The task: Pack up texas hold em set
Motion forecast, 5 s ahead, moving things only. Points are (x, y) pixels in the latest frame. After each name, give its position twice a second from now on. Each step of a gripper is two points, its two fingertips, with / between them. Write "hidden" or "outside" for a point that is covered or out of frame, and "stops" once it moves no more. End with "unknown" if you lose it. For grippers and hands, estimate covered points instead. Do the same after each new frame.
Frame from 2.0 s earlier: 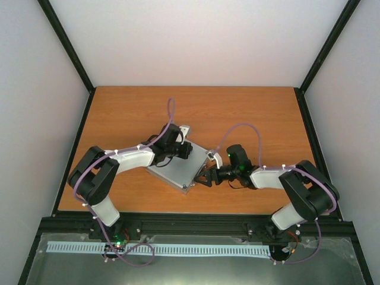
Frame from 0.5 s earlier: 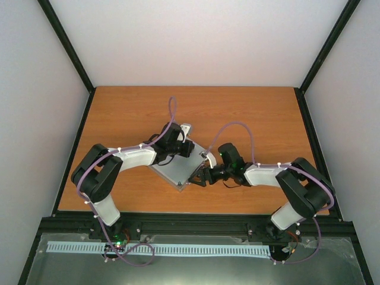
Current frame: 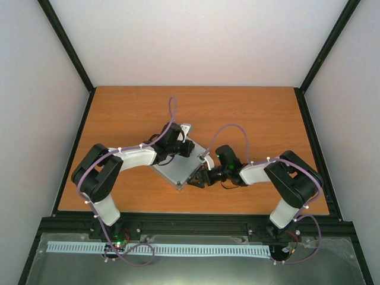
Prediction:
robot's left gripper: (193, 149)/(193, 149) (193, 147)/(194, 147) (185, 150)/(190, 152) stops
robot's right gripper: (187, 182)/(195, 178) (191, 176)/(200, 170) (197, 175)/(210, 168) (193, 180)/(206, 175) (188, 178)/(199, 173) (187, 179)/(198, 173) (189, 179)/(202, 174) (187, 179)/(198, 174) (187, 180)/(198, 175) (183, 180)/(194, 176) (182, 180)/(193, 177)

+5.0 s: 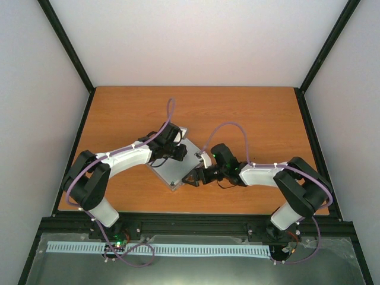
robot's left gripper: (183, 152)/(187, 153) (183, 152)/(187, 153) (183, 152)/(187, 153) (183, 151)/(187, 153) (183, 152)/(187, 153) (183, 151)/(187, 153) (183, 151)/(187, 153) (183, 151)/(187, 153) (183, 151)/(187, 153) (182, 150)/(186, 152) (165, 140)/(173, 141)
robot's right gripper: (182, 180)/(193, 177) (177, 184)/(188, 180) (177, 184)/(187, 180) (181, 181)/(194, 175) (182, 183)/(196, 177) (182, 183)/(194, 178) (182, 184)/(194, 180) (178, 180)/(190, 178) (176, 180)/(188, 178) (175, 180)/(187, 178) (173, 181)/(185, 178)

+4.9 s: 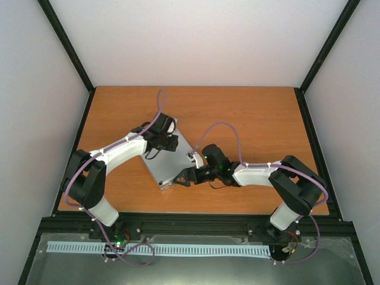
silver aluminum poker case: (169, 159) (169, 159) (168, 159) (168, 159) (169, 159) (169, 159) (170, 159) (170, 160) (170, 160) (170, 160) (175, 168)
robot's left gripper: (169, 142)/(177, 143) (155, 128)/(164, 128) (153, 134)/(160, 133) (158, 134)/(163, 133) (162, 134)/(167, 133) (163, 133)/(167, 133) (164, 133)/(167, 133) (164, 133)/(168, 133) (164, 133)/(168, 133) (164, 133)/(168, 133) (169, 138)/(174, 137)
robot's right gripper: (173, 181)/(185, 178) (173, 181)/(185, 178) (172, 181)/(184, 178) (172, 181)/(184, 179) (172, 183)/(183, 182) (170, 183)/(182, 182) (169, 184)/(183, 184) (170, 183)/(185, 184) (171, 181)/(181, 181) (172, 181)/(181, 181) (179, 166)/(193, 163)

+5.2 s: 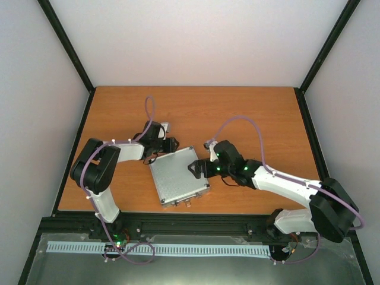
silver aluminum poker case: (179, 176) (180, 179) (180, 180) (180, 180) (179, 179) (177, 174) (175, 165) stops
robot's left gripper: (170, 145)/(179, 145) (169, 140)/(186, 140) (166, 135)/(184, 135) (161, 141)/(179, 141) (162, 142)/(179, 142) (159, 136)/(178, 136) (158, 140)/(177, 140) stops
robot's right gripper: (188, 166)/(205, 163) (206, 176)/(221, 174) (206, 191)/(217, 188) (203, 201)/(214, 196) (202, 202)/(213, 197) (200, 193)/(213, 188) (198, 181)/(210, 176) (197, 187)/(207, 182) (192, 200)/(202, 192) (188, 194)/(199, 187) (185, 192)/(196, 185)

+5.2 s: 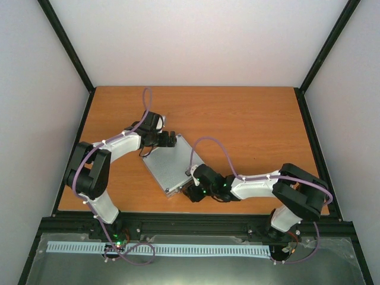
robot's left gripper: (158, 140)/(177, 140) (158, 140)/(177, 140) (158, 134)/(176, 134) (160, 136)/(173, 136) (167, 145)/(174, 145) stops
robot's right gripper: (184, 192)/(193, 185) (188, 188)/(192, 185) (191, 187)/(191, 187) (195, 186)/(195, 186) (185, 195)/(198, 186) (182, 197)/(192, 188) (180, 194)/(189, 186) (180, 198)/(186, 190) (177, 196)/(184, 188) (181, 191)/(189, 184) (180, 190)/(188, 183)

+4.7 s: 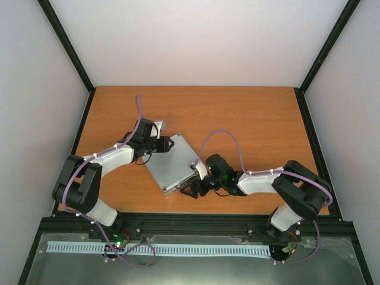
robot's left gripper: (168, 144)/(174, 144) (170, 143)/(173, 143) (170, 142)/(173, 142) (160, 118)/(169, 116) (162, 132)/(168, 130) (162, 135)/(168, 134) stops
robot's right gripper: (181, 190)/(189, 183) (176, 186)/(184, 179) (175, 182)/(182, 175) (180, 186)/(188, 178) (179, 192)/(187, 185) (177, 191)/(186, 184) (174, 194)/(183, 188) (169, 192)/(178, 188) (177, 191)/(188, 185) (177, 191)/(185, 186) (183, 189)/(186, 188)

